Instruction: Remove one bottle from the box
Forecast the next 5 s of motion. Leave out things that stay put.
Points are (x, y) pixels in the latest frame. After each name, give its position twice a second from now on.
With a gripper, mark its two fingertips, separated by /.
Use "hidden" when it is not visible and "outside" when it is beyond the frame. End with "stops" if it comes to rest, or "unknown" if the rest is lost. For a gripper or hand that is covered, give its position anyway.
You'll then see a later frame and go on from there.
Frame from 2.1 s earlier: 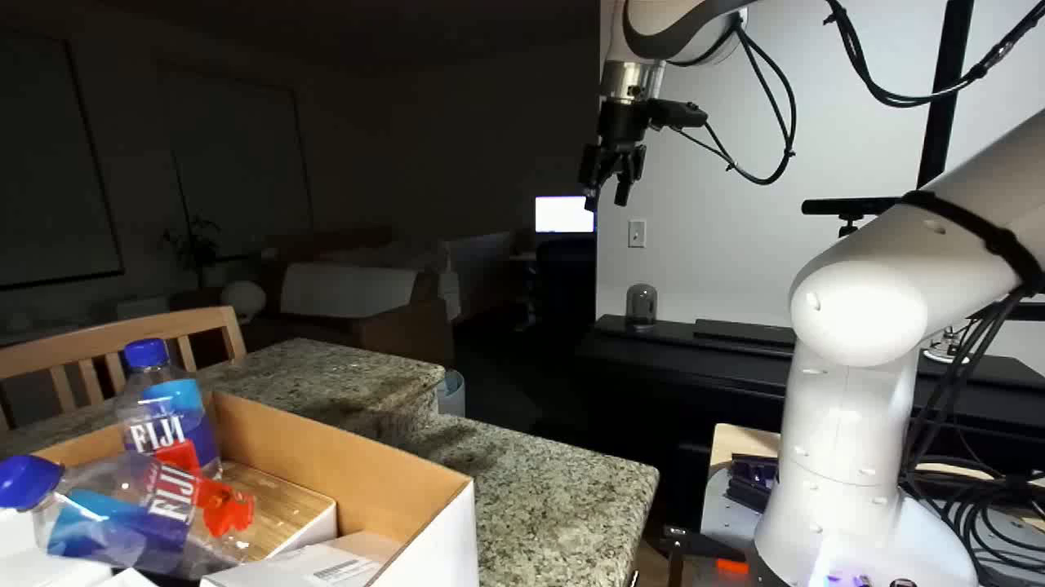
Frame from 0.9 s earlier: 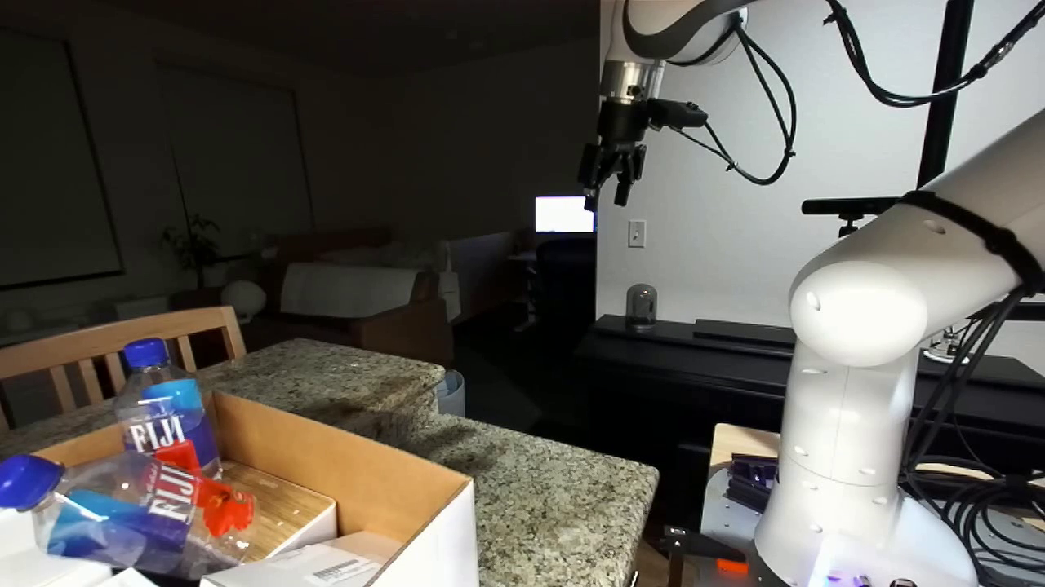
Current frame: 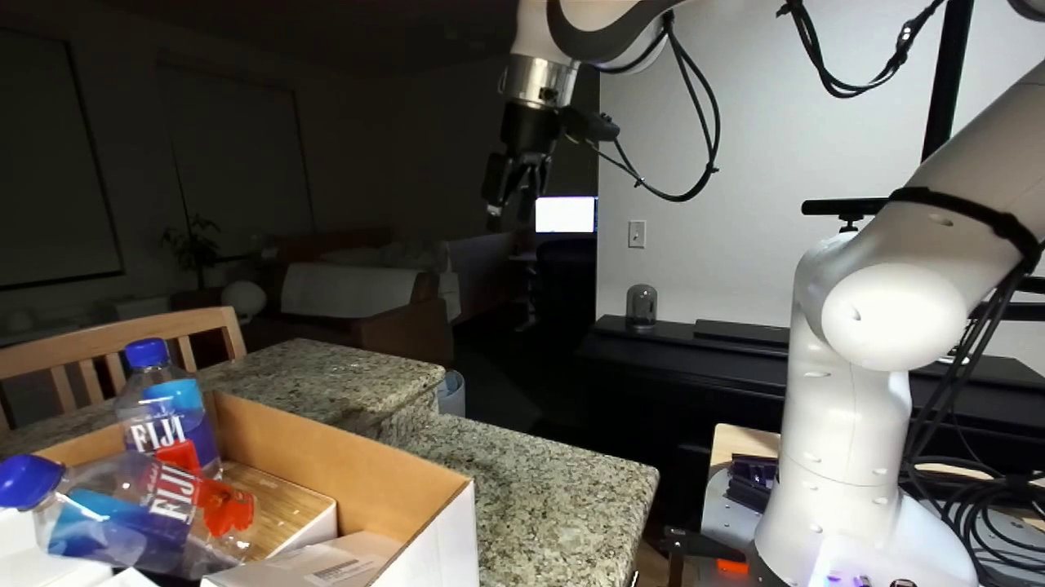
Fiji water bottle: (134, 515) (134, 515) (134, 515) (134, 515) (134, 515) (134, 515) (134, 514) (135, 513) (136, 512) (140, 508) (183, 491)
gripper: (523, 222)/(494, 231) (425, 230)/(395, 247) (304, 216)/(265, 242) (306, 218)/(267, 243) (264, 277)/(221, 313) (89, 364)/(30, 437) outside (22, 434)/(5, 520) (32, 428)/(29, 496) (51, 443)/(50, 471) (50, 448)/(49, 452)

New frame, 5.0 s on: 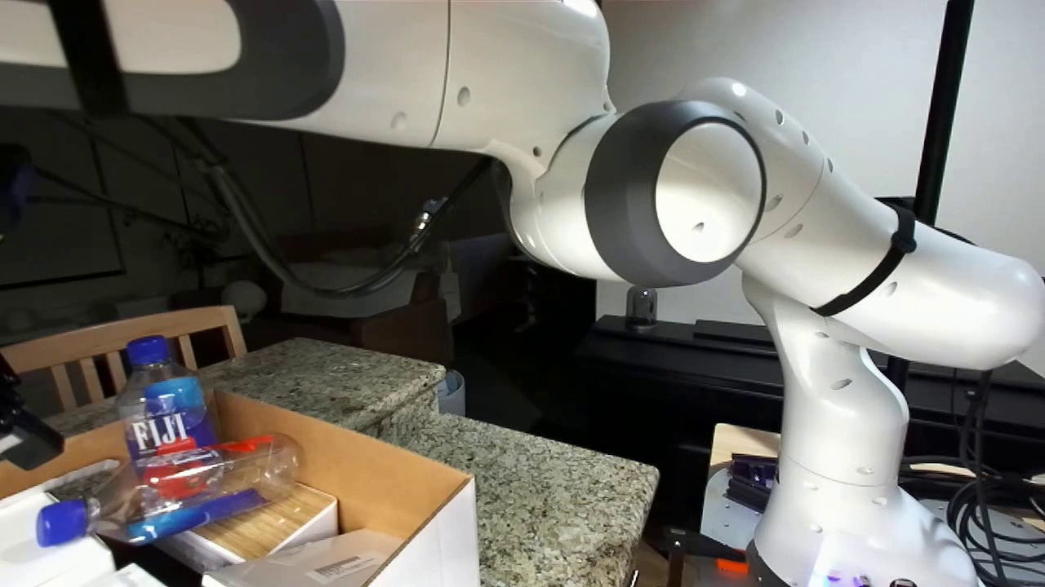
Fiji water bottle: (183, 491) (183, 491) (183, 491) (181, 486) (174, 463) (166, 439) (139, 385) (97, 253) (109, 174) (139, 160) (93, 142)
gripper: (50, 448)/(49, 452) (40, 443)/(29, 484) (44, 455)/(13, 528) (78, 501)/(50, 571) (96, 509)/(84, 543) (93, 502)/(83, 527) (30, 362)/(8, 384) outside (49, 93)/(6, 96) (81, 88)/(40, 91) (60, 65)/(15, 61)

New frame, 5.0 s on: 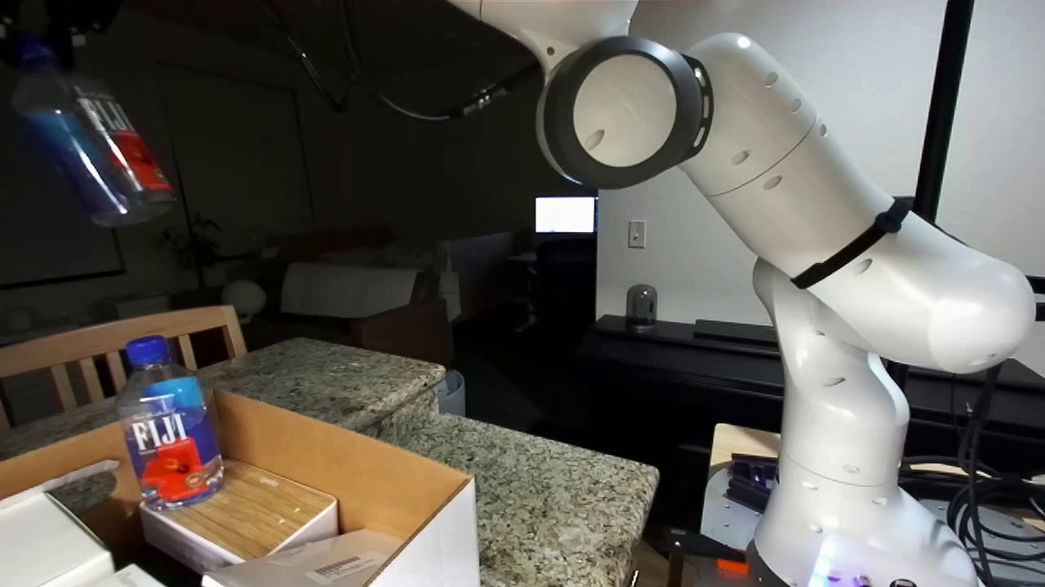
Fiji water bottle: (93, 142) (151, 165) (209, 187) (220, 211) (215, 222) (234, 289) (256, 302) (252, 299) (244, 294) (236, 314) (252, 328)
gripper: (60, 65)/(15, 61) (172, 89)/(141, 85) (205, 136)/(178, 134) (219, 163)/(192, 163) (212, 171)/(185, 171) (222, 240)/(196, 244) (249, 257)/(227, 261) (244, 250)/(222, 255) (239, 246)/(218, 250) (229, 271)/(208, 273) (258, 292)/(238, 292)

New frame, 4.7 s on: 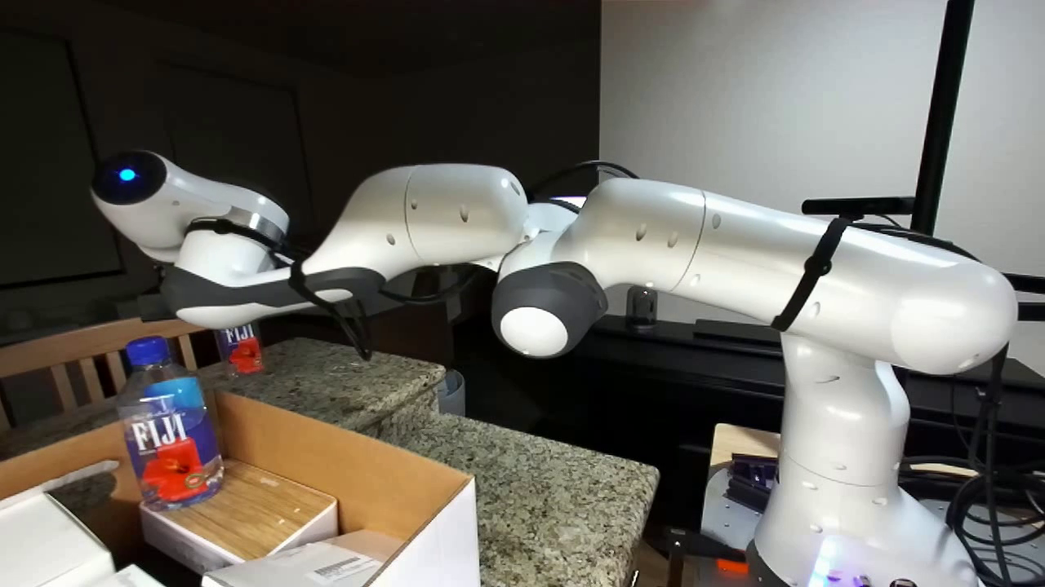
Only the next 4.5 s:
Fiji water bottle: (237, 329) (264, 326) (274, 323) (277, 321) (285, 332) (288, 345) (289, 375) (300, 390) stops
gripper: (239, 288)/(218, 290) (275, 289)/(257, 289) (285, 285)/(268, 284) (286, 283)/(268, 282) (287, 283)/(266, 282) (296, 282)/(253, 281) (298, 282)/(250, 280) (292, 285)/(242, 286) (275, 291)/(222, 294) (275, 290)/(223, 294)

